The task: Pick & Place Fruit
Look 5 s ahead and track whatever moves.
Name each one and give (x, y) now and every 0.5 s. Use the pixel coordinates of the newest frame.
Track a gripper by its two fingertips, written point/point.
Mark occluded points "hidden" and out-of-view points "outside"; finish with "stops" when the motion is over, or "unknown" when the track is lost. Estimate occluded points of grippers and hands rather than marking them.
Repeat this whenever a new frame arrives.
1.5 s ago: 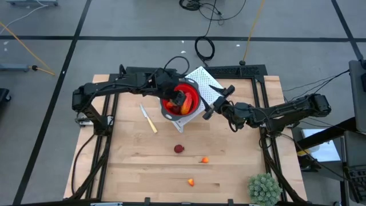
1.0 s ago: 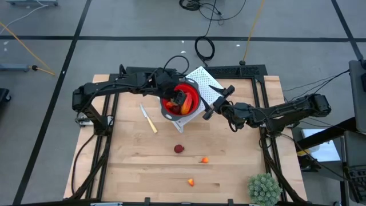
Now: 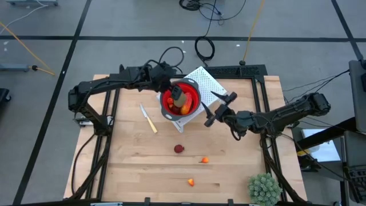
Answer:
robot's left gripper: (171, 83)/(180, 89) (164, 84)/(170, 92) (159, 99)/(160, 100) (148, 109)/(148, 109) (145, 117)/(146, 118) (143, 125)/(143, 125) (143, 124)/(143, 125) (144, 123)/(144, 123) (143, 121)/(143, 122) (143, 122)/(143, 122) (135, 117)/(135, 117)
robot's right gripper: (202, 101)/(211, 92) (201, 109)/(210, 99) (201, 123)/(208, 112) (201, 141)/(204, 128) (191, 167)/(192, 154) (212, 172)/(209, 161) (207, 167)/(203, 157) (206, 166)/(202, 156) (205, 166)/(201, 156) (204, 164)/(202, 158) (201, 160)/(200, 156)

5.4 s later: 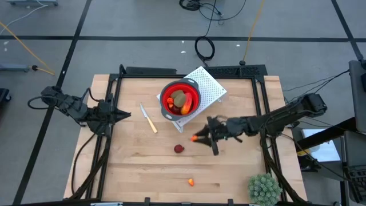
orange pepper with stem: (194, 138) (194, 123) (194, 108) (193, 100) (192, 96) (191, 93) (189, 96) (190, 101) (190, 108) stops
robot's left gripper: (132, 115)/(132, 115) (132, 121)/(132, 122) (132, 121)/(132, 122) (132, 119)/(132, 120) (131, 119)/(131, 119) (137, 117)/(137, 117) (138, 110)/(138, 110) stops
robot's right gripper: (193, 141)/(193, 137) (192, 117)/(191, 114) (194, 102)/(193, 101) (191, 100)/(191, 97) (189, 93)/(190, 90) (189, 94)/(190, 90) (188, 98)/(189, 95) (188, 101)/(190, 98) (188, 102)/(190, 97) (185, 115)/(185, 114) (185, 136)/(185, 136)

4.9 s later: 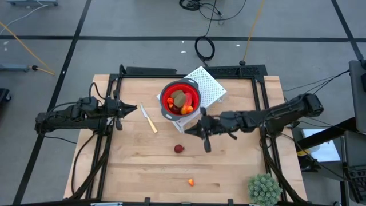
small yellow-orange pepper: (191, 182) (191, 182) (191, 182) (191, 182) (191, 182) (191, 182) (191, 182) (191, 182) (190, 182) (185, 175) (174, 148)
robot's right gripper: (185, 131)/(185, 131) (185, 150)/(185, 150) (192, 166)/(192, 166) (195, 181)/(195, 181) (192, 189)/(190, 187) (193, 192)/(187, 185) (191, 188)/(184, 179) (192, 188)/(186, 180) (191, 187)/(187, 181) (185, 180)/(182, 174) (171, 152)/(171, 145)

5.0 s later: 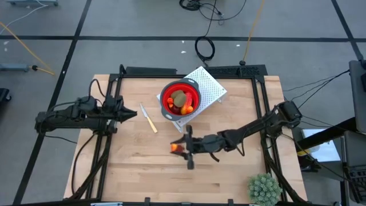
small yellow-orange pepper: (174, 148) (169, 136) (170, 139) (170, 142) (173, 153) (174, 156) (174, 157) (174, 157) (174, 157) (174, 156) (176, 149)
robot's left gripper: (138, 113)/(138, 114) (140, 112)/(138, 118) (152, 121)/(147, 127) (163, 131)/(161, 135) (175, 148)/(175, 151) (181, 152)/(181, 156) (180, 154)/(181, 157) (181, 154)/(181, 156) (181, 155)/(180, 157) (181, 155)/(180, 157) (181, 149)/(182, 151)
robot's right gripper: (171, 152)/(171, 145) (165, 140)/(167, 131) (166, 137)/(167, 129) (167, 144)/(168, 136) (169, 155)/(169, 147) (171, 161)/(171, 153) (171, 161)/(171, 153) (171, 160)/(171, 152) (172, 162)/(172, 148) (177, 164)/(179, 151) (192, 168)/(193, 157)

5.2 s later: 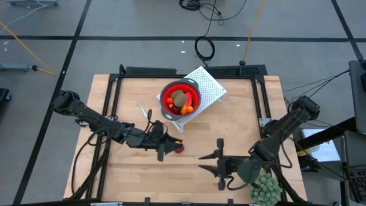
small yellow-orange pepper: (177, 144) (180, 122) (174, 102) (170, 94) stops
robot's left gripper: (183, 143)/(183, 146) (186, 120)/(188, 124) (177, 98)/(179, 101) (174, 89)/(177, 92) (176, 88)/(178, 90) (174, 86)/(177, 89) (174, 89)/(177, 91) (173, 89)/(177, 90) (173, 89)/(177, 92) (171, 85)/(176, 88) (170, 108)/(171, 113)
robot's right gripper: (199, 165)/(199, 159) (205, 162)/(205, 161) (207, 151)/(207, 151) (217, 137)/(217, 137) (224, 127)/(224, 127) (231, 125)/(231, 125) stops

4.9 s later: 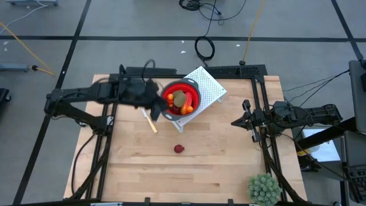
dark red round fruit: (179, 149) (179, 149) (179, 149) hidden hidden hidden hidden hidden hidden hidden (178, 133)
robot's left gripper: (169, 100)/(172, 105) (171, 133)/(172, 141) (177, 149)/(177, 156) (179, 149)/(180, 156) (179, 150)/(180, 157) (180, 146)/(181, 160) (179, 141)/(182, 154) (180, 142)/(182, 155) (180, 146)/(181, 154) (179, 146)/(181, 153) (182, 140)/(183, 147)

